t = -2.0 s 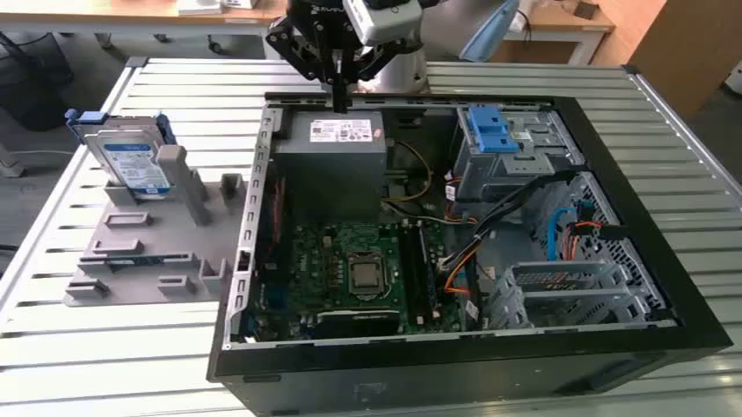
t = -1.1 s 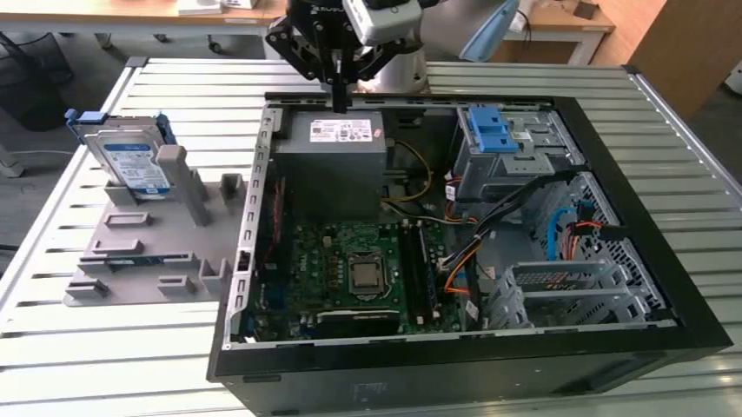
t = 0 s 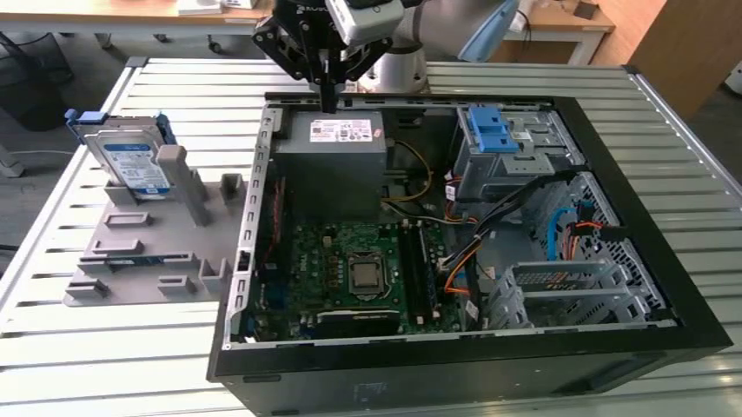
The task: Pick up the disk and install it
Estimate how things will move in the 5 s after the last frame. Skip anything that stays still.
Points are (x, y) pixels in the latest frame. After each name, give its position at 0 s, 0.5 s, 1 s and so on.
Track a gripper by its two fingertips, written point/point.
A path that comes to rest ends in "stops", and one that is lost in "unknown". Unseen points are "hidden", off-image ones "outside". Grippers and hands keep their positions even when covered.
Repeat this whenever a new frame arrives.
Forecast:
gripper: (331, 110)/(331, 110) (325, 110)/(324, 110) (318, 110)/(317, 110) (311, 110)/(311, 110) (305, 110)/(304, 110) (299, 110)/(298, 110) (293, 110)/(293, 110) (289, 110)/(288, 110) (283, 111)/(283, 111) (278, 111)/(277, 111) (271, 111)/(270, 111)

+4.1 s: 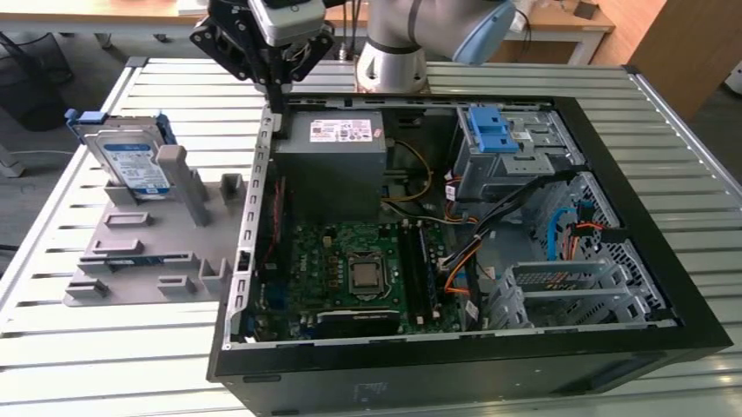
gripper: (282, 111)/(281, 111) (276, 111)/(276, 111) (270, 110)/(269, 110) (268, 110)/(267, 110) (268, 110)/(267, 110) (264, 111)/(263, 111) (259, 111)/(258, 111) (254, 111)/(254, 111) (252, 111)/(251, 111) (249, 112)/(248, 112) (245, 112)/(244, 112)

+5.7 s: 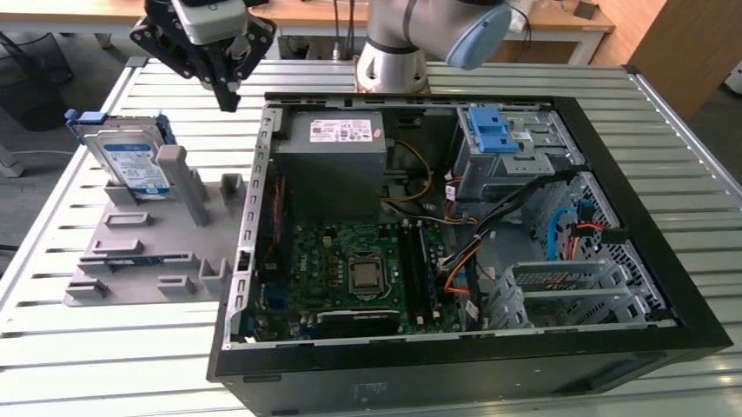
gripper: (233, 109)/(232, 109) (216, 106)/(215, 106) (203, 105)/(202, 105) (191, 105)/(191, 105) (177, 105)/(177, 105) (166, 105)/(165, 105) (157, 105)/(157, 105) (148, 106)/(147, 106) (138, 106)/(137, 106) (128, 107)/(127, 107) (119, 108)/(118, 108)

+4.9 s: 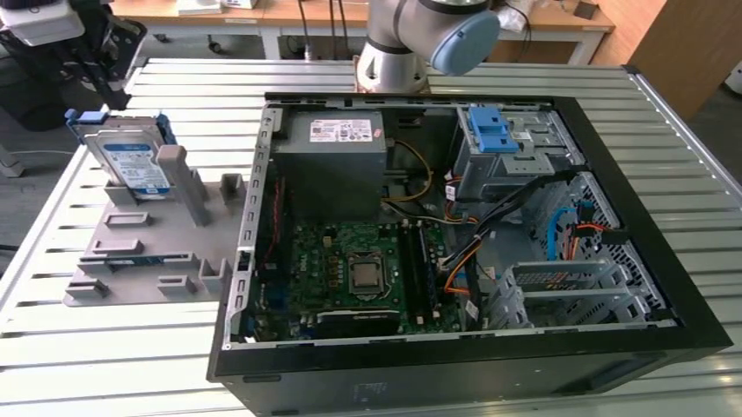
gripper: (122, 108)/(121, 108) (105, 109)/(105, 109) (95, 106)/(94, 106) (86, 104)/(86, 104) stops

